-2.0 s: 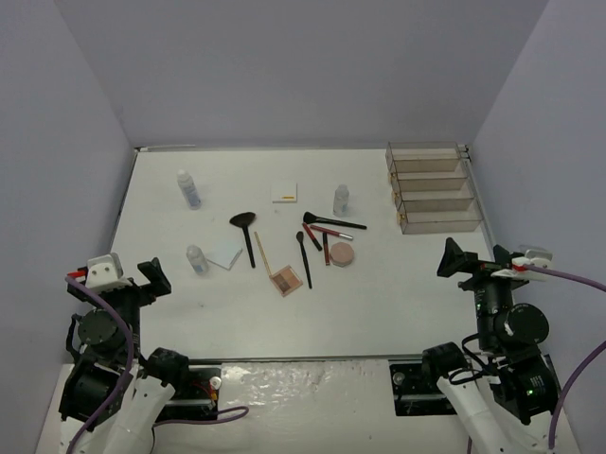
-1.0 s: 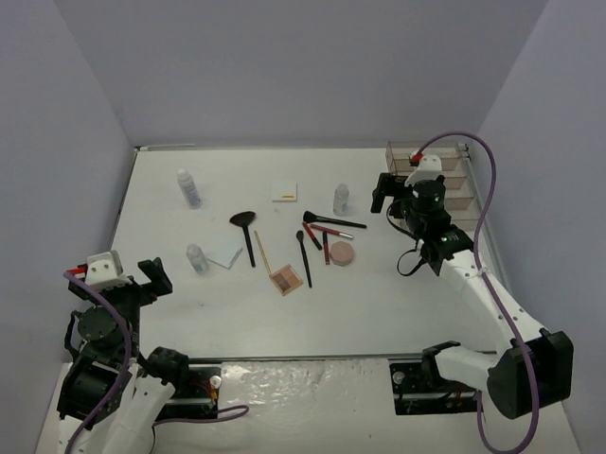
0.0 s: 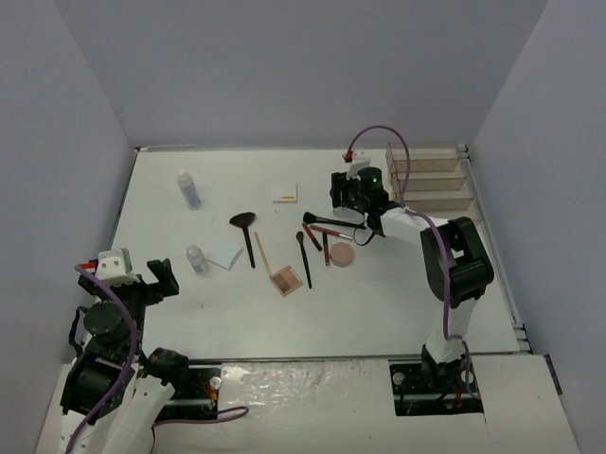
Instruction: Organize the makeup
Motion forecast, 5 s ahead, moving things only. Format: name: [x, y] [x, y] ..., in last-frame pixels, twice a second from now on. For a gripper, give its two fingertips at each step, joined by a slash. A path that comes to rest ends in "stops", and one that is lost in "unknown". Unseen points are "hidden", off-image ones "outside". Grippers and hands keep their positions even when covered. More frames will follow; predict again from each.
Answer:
small clear bottle: [341, 201] [339, 200] hidden hidden [450, 144] [449, 144] [444, 149] [447, 145] [446, 149] stops
robot's right gripper: [330, 192]/[348, 188] [338, 174]/[346, 172] [440, 103]/[450, 104] [453, 131]/[461, 132] [451, 129]/[459, 130] [451, 128]/[459, 129] [448, 134]/[456, 135] [450, 130]/[458, 131] [448, 135]/[456, 136] [440, 139]/[461, 141] [439, 118]/[471, 123]

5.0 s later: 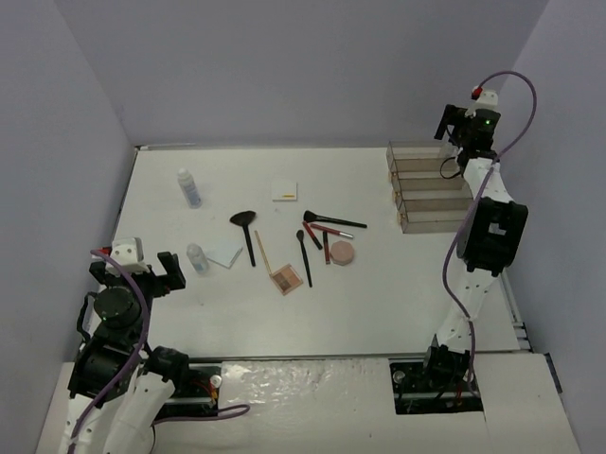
small clear bottle: [197, 259] [197, 259] hidden hidden hidden hidden hidden [226, 223] [264, 235] [283, 242] [288, 242]
robot's left gripper: [133, 261]/[175, 255] [143, 265]/[182, 252] [172, 275]/[206, 262] [177, 272]/[203, 257] [185, 271]/[209, 257] [191, 265]/[213, 254] [197, 262]/[209, 256] [205, 235]/[218, 232] [263, 238]/[273, 246] [282, 244]/[288, 256] [290, 248]/[295, 260]
robot's right gripper: [438, 127]/[469, 132] [371, 142]/[405, 144] [360, 193]/[391, 190] [355, 199]/[385, 194] [352, 202]/[382, 196] [351, 203]/[380, 196] [350, 203]/[379, 196] [337, 211]/[364, 198] [300, 222]/[315, 198] [279, 237]/[288, 215] [275, 239]/[281, 221]

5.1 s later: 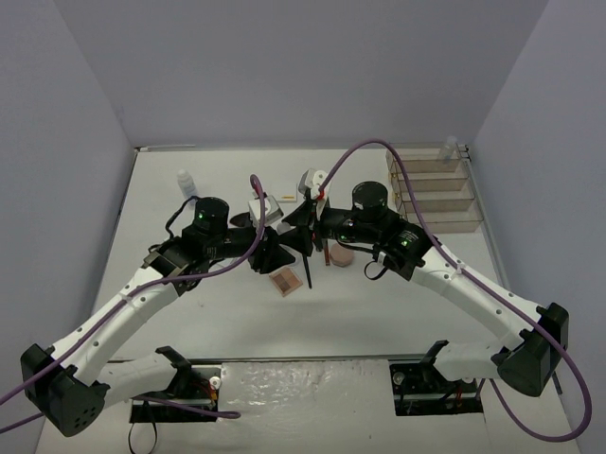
small clear bottle: [289, 241] [293, 237] [367, 169] [415, 149] hidden [421, 145] hidden hidden [427, 151] stops
robot's left gripper: [290, 247]/[296, 259] [282, 235]/[298, 259] [233, 224]/[267, 237] [144, 238]/[186, 232] [132, 249]/[173, 238] [132, 249]/[172, 238] [133, 249]/[173, 238] [134, 249]/[174, 239] [133, 249]/[174, 239] [142, 244]/[181, 234] [160, 219]/[194, 209]
robot's right gripper: [276, 238]/[281, 223] [279, 231]/[284, 221] [355, 161]/[364, 156] [414, 138]/[423, 137] [428, 122]/[437, 121] [424, 126]/[432, 125] [424, 135]/[432, 134] [424, 141]/[433, 141] [419, 142]/[441, 141] [413, 126]/[448, 128] [374, 179]/[408, 174]

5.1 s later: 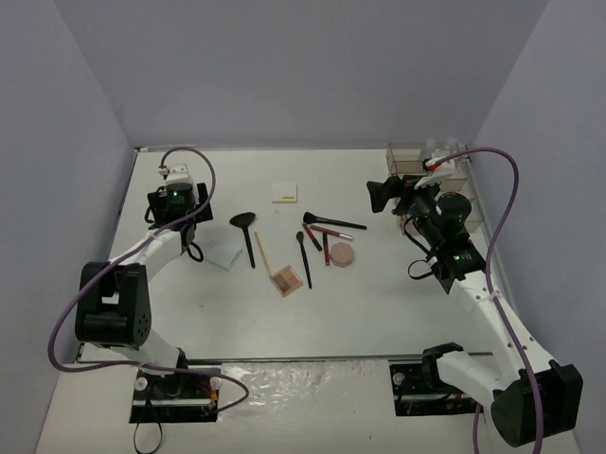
tall white bottle: [189, 190] [189, 190] [189, 190] [194, 189] [221, 198] [270, 223] [277, 242] [278, 245] [294, 228] [345, 188] [405, 154]
robot's left gripper: [167, 213]/[199, 206] [171, 197]/[201, 193] [180, 193]/[201, 190] [185, 195]/[197, 194] [225, 175]/[236, 180] [272, 224]/[278, 236] [278, 240]/[282, 253] [279, 242]/[283, 255] [269, 228]/[284, 258] [204, 230]/[239, 245] [143, 245]/[184, 241]
robot's right gripper: [369, 182]/[404, 175] [370, 182]/[406, 172] [368, 184]/[403, 174] [366, 186]/[400, 174] [334, 199]/[361, 176] [296, 220]/[314, 189] [271, 232]/[284, 201] [267, 232]/[273, 218] [272, 227]/[277, 214] [348, 159]/[359, 154] [404, 135]/[415, 134]

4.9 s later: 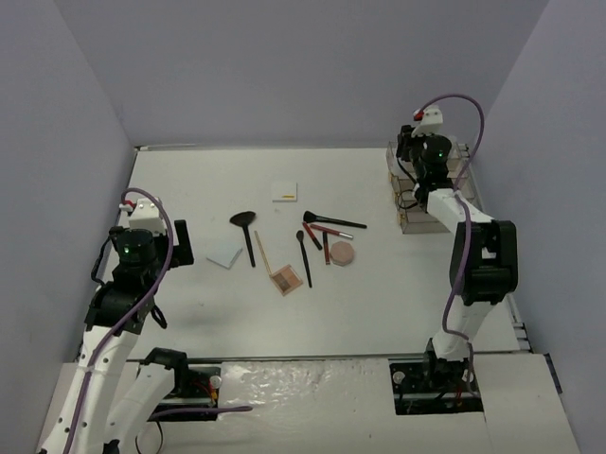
tall white bottle: [401, 156] [415, 146] [410, 144] stops
round pink compact: [342, 253] [342, 253] [342, 253] [342, 253] [342, 253] [342, 253] [342, 253] [342, 253] [345, 250] [349, 246] [380, 210]
robot's right gripper: [399, 137]/[411, 135] [419, 107]/[431, 106] [408, 126]/[418, 125] [403, 132]/[417, 131] [397, 124]/[428, 120] [344, 166]/[377, 159] [330, 240]/[360, 237] [327, 249]/[357, 247] [328, 253]/[356, 251] [333, 253]/[354, 250] [383, 178]/[406, 181]

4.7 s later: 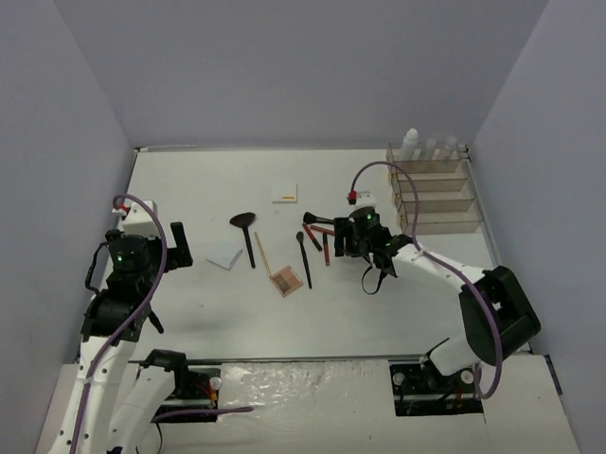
round pink compact: [350, 245] [400, 187] [423, 161] [418, 169] [417, 174] stops
square peach eyeshadow palette: [286, 281] [286, 281] [286, 281] [286, 281] [286, 281] [286, 281] [286, 281] [286, 281] [285, 282] hidden [435, 156]
robot's right gripper: [337, 245]/[359, 242] [401, 164]/[423, 168] [415, 150]/[434, 155] [408, 164]/[427, 167] [401, 163]/[428, 166] [324, 188]/[353, 177] [275, 270]/[299, 250] [272, 287]/[298, 269] [274, 289]/[292, 275] [296, 233]/[316, 222] [414, 148]/[437, 149]

